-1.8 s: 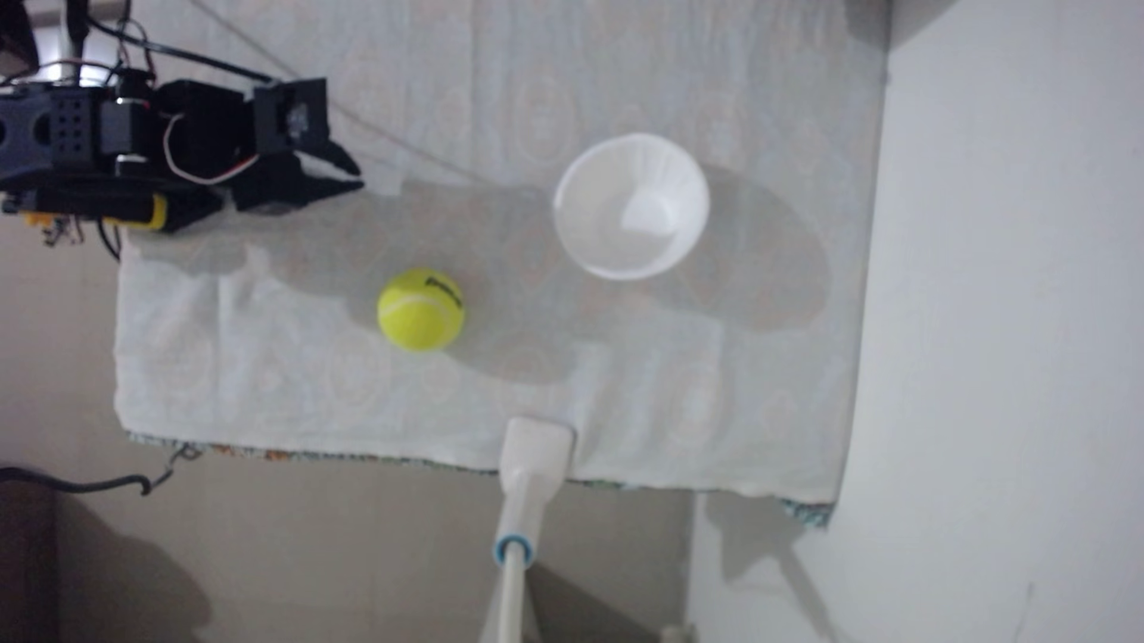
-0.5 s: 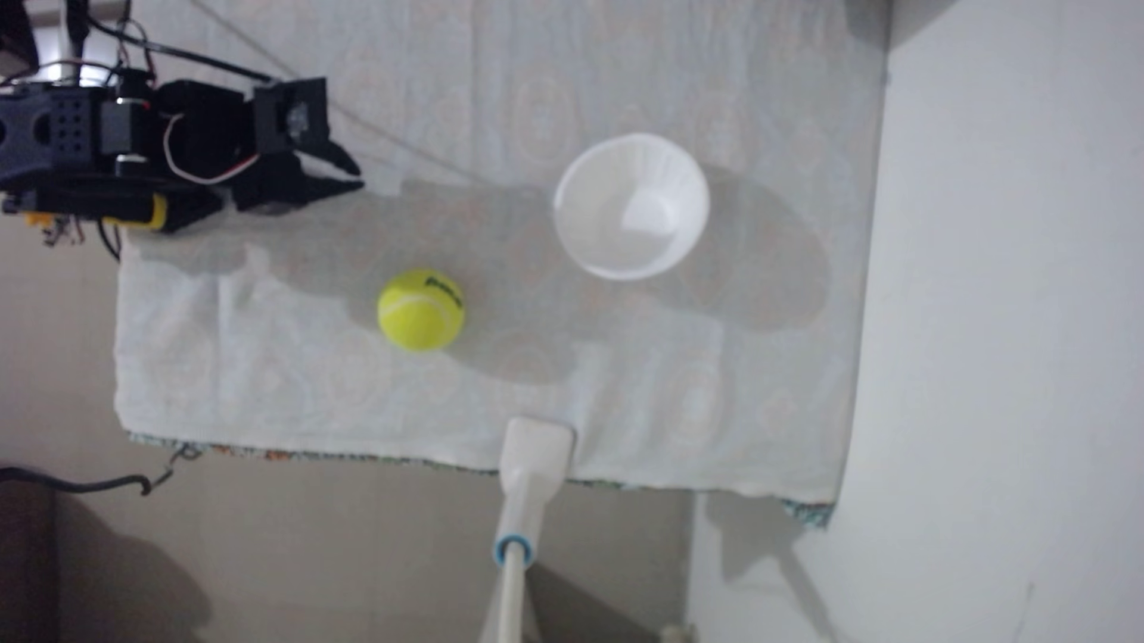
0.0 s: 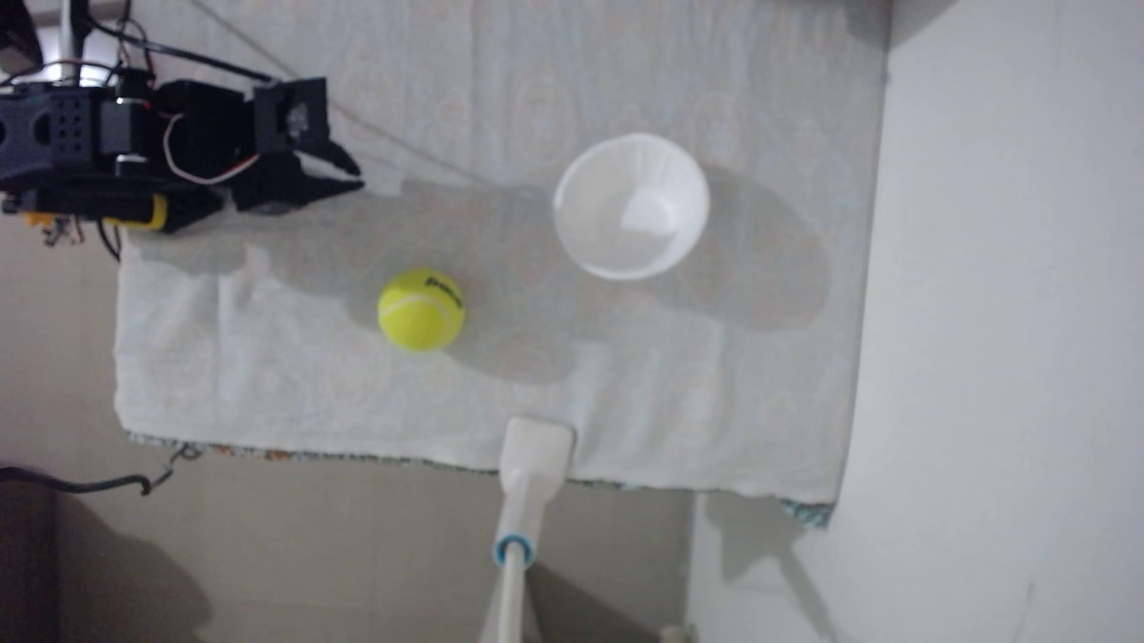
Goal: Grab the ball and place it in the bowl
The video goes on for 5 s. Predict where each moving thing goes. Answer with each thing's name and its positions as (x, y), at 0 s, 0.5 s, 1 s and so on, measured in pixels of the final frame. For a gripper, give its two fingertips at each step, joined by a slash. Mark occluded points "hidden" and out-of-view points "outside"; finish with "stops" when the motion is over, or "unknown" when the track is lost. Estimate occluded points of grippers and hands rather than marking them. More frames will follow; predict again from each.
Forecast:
black gripper: (359, 173)/(363, 184) (359, 173)/(363, 184) (359, 173)/(363, 184) (359, 173)/(363, 184) (359, 173)/(363, 184) (354, 175)/(358, 186) (345, 175)/(349, 187) (334, 177)/(338, 189) (322, 194)/(325, 206) (312, 225)/(314, 239) (313, 248)/(313, 264)

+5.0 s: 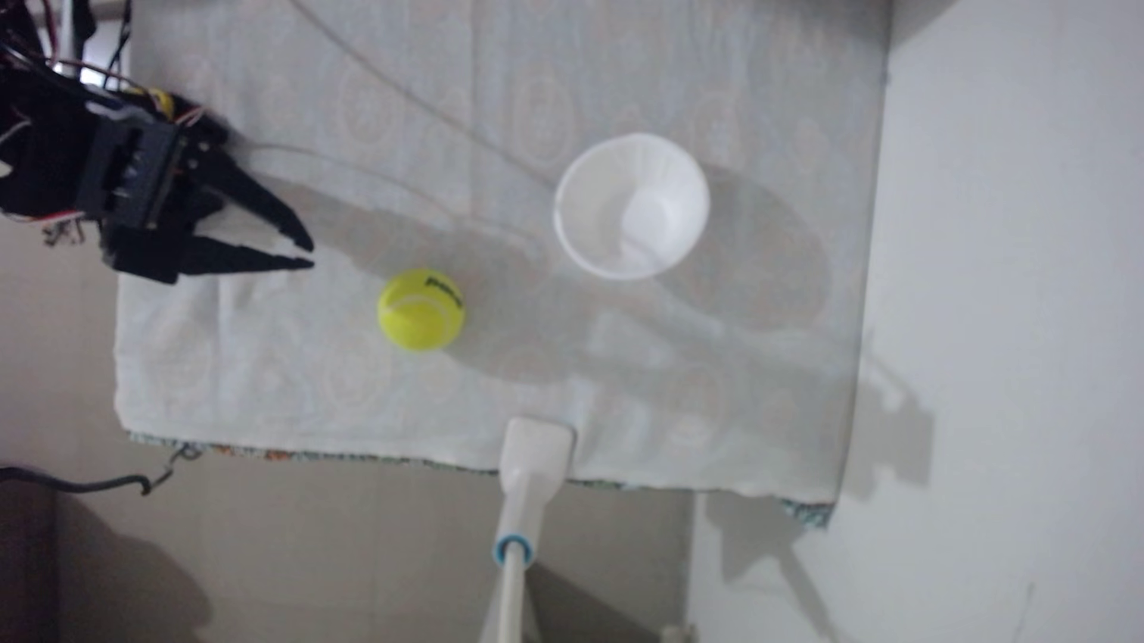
black gripper: (313, 248)/(313, 264) (356, 273)/(343, 309) (395, 261)/(365, 336) (420, 263)/(378, 363) (434, 275)/(389, 379) (445, 279)/(397, 377) (434, 263)/(393, 359) (441, 255)/(400, 352) (450, 264)/(409, 349) (454, 270)/(413, 348) (443, 257)/(406, 341)

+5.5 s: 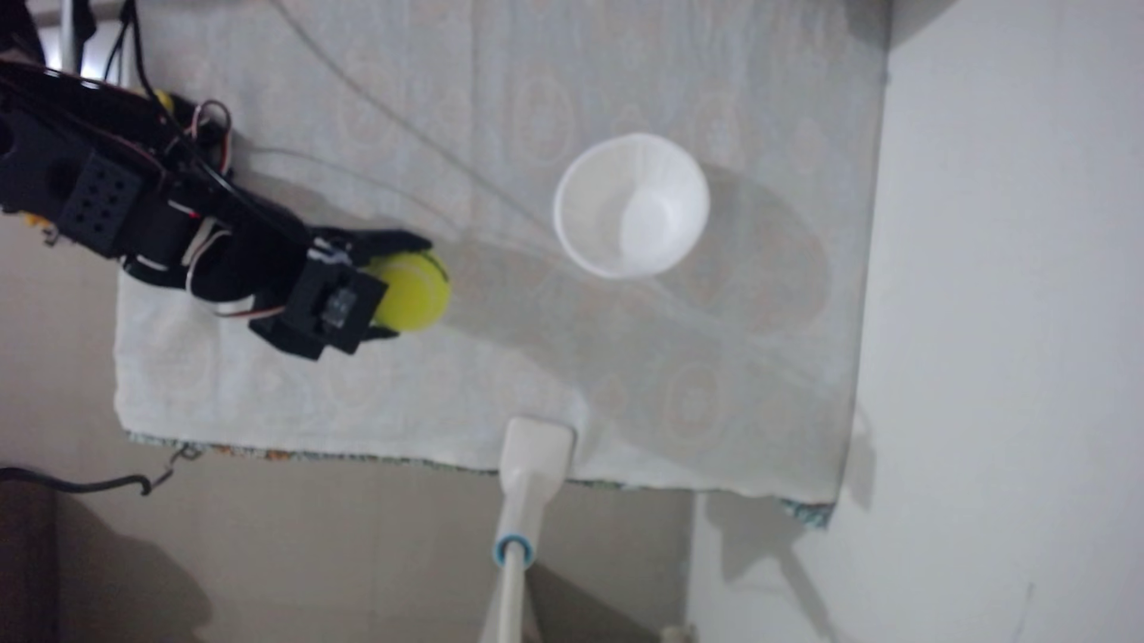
yellow tennis ball: (404, 291) (409, 291) (421, 275) (452, 251) (499, 216) (546, 207) (591, 204) (613, 208) (622, 211) (613, 209) (597, 204)
white bowl: (631, 207) (631, 207) (631, 207) (631, 207) (631, 207) (631, 207) (631, 207) (631, 207) (631, 207) (624, 202) (604, 200)
black gripper: (433, 245)/(399, 334) (441, 238)/(402, 339) (453, 218)/(417, 326) (483, 191)/(452, 303) (526, 156)/(502, 270) (570, 149)/(552, 259) (615, 150)/(600, 254) (633, 158)/(617, 257) (642, 161)/(627, 259) (652, 145)/(645, 257) (636, 136)/(636, 261)

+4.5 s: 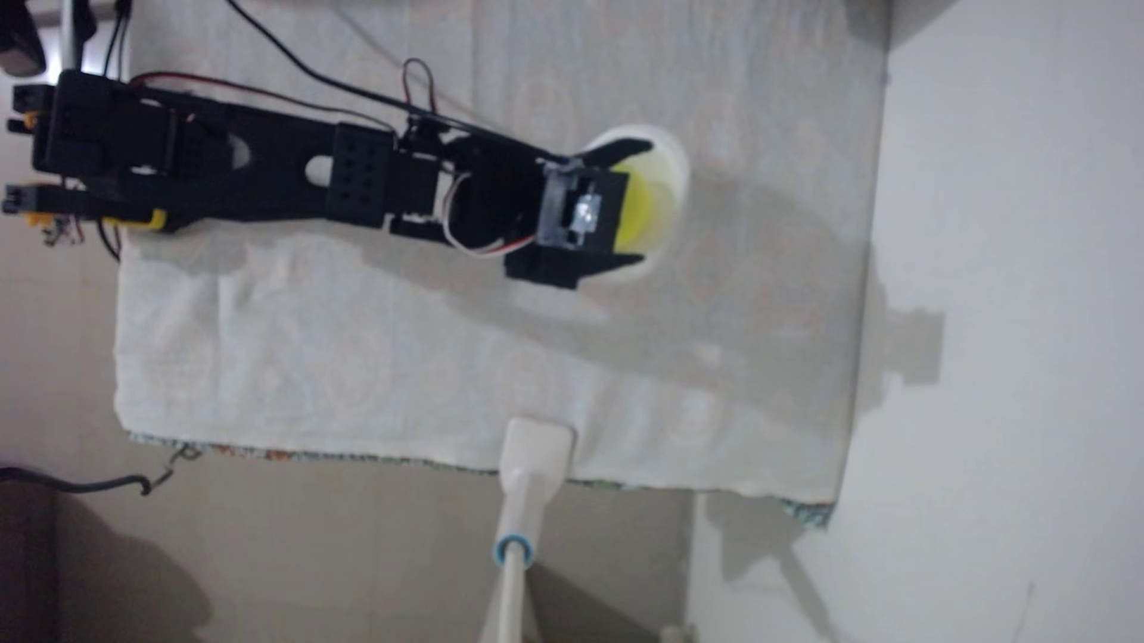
black gripper: (652, 145)/(645, 257) (636, 136)/(636, 261) (624, 134)/(626, 264) (610, 139)/(602, 266) (533, 104)/(526, 211) (473, 103)/(469, 194) (413, 102)/(412, 178) (381, 113)/(381, 179) (375, 129)/(375, 188) (374, 127)/(375, 180) (370, 143)/(372, 183)

